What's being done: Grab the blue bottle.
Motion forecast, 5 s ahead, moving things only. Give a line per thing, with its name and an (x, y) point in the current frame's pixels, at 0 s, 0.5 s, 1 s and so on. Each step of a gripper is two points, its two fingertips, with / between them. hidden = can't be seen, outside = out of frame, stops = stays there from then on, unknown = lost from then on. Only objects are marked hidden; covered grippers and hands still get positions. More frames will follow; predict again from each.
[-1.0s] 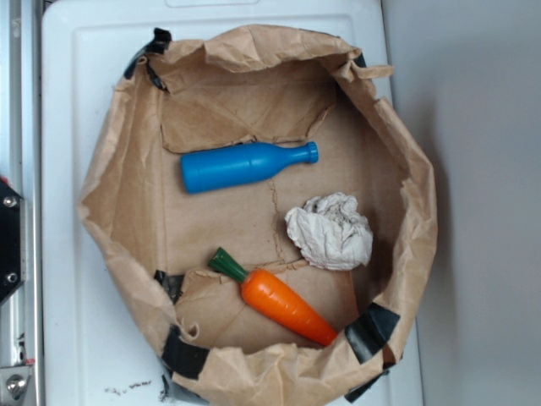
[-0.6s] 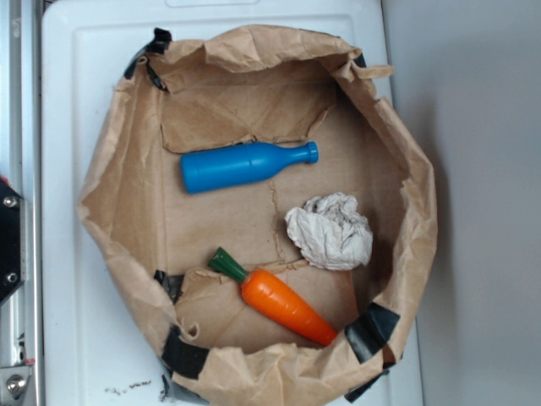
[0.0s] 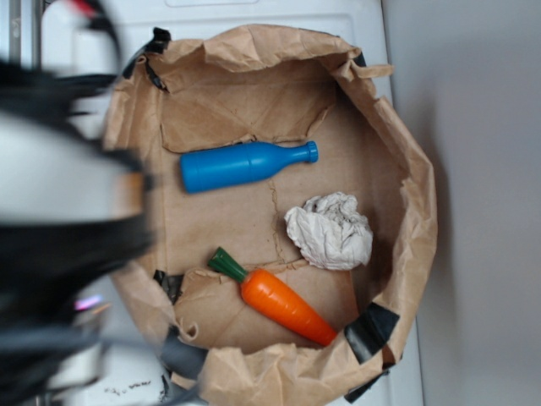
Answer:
blue plastic bottle: (243, 166) (243, 166) (243, 166) (243, 166) (243, 166) (243, 166) (243, 166) (243, 166) (243, 166) (245, 167) (255, 171)
black robot gripper: (106, 165)/(106, 233) (49, 179)/(49, 243) (40, 182)/(40, 245) (100, 182)/(96, 250) (161, 182)/(152, 254) (199, 136)/(193, 217) (217, 128)/(212, 208) (234, 139)/(228, 209) (243, 145)/(237, 206) (259, 129)/(256, 182) (266, 145)/(267, 186)

